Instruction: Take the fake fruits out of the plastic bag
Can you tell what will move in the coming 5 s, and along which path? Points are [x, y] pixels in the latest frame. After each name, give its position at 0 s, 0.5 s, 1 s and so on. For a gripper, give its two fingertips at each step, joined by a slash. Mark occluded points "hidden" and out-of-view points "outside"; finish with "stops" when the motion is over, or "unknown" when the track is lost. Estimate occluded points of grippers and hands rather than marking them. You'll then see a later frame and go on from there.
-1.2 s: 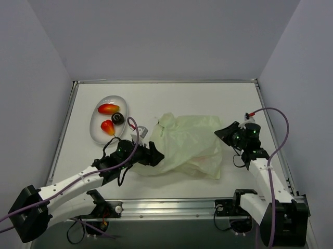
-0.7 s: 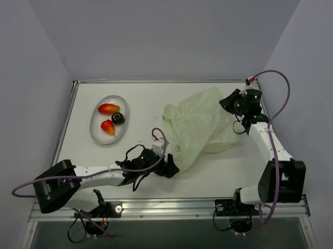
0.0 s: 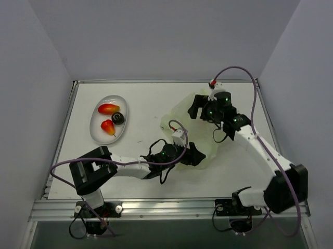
pink fake peach: hidden hidden hidden hidden hidden [182, 134] [185, 134] hidden [152, 119] [130, 120] [104, 120]
robot's left gripper: [198, 153]/[206, 156] [186, 137]/[199, 140] [160, 150]/[165, 151] [155, 159]/[160, 160] [164, 155]/[170, 156] [175, 140]/[191, 143] [178, 131]/[194, 134] [179, 129]/[190, 131] [157, 121]/[170, 123] [94, 126]/[103, 118] [90, 124]/[97, 115]
robot's right gripper: [191, 111]/[205, 111] [200, 119]/[216, 120] [172, 144]/[184, 138] [164, 138]/[174, 131] [170, 128]/[170, 128] [168, 113]/[168, 113] [170, 110]/[170, 110] [169, 109]/[169, 109] [175, 114]/[175, 114] [177, 118]/[177, 118] [176, 121]/[176, 121]

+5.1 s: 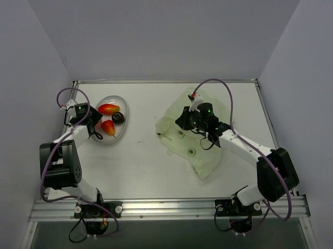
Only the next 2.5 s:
robot's left gripper: [91, 123]/[98, 115] [90, 120]/[100, 108] [107, 96]/[120, 88] [133, 132]/[148, 136] [115, 135]/[132, 141] [101, 132]/[120, 137]
robot's right gripper: [176, 121]/[176, 121] [176, 122]/[176, 122] [177, 121]/[177, 121] [180, 116]/[190, 115] [202, 119]/[220, 118] [230, 122]/[249, 124]

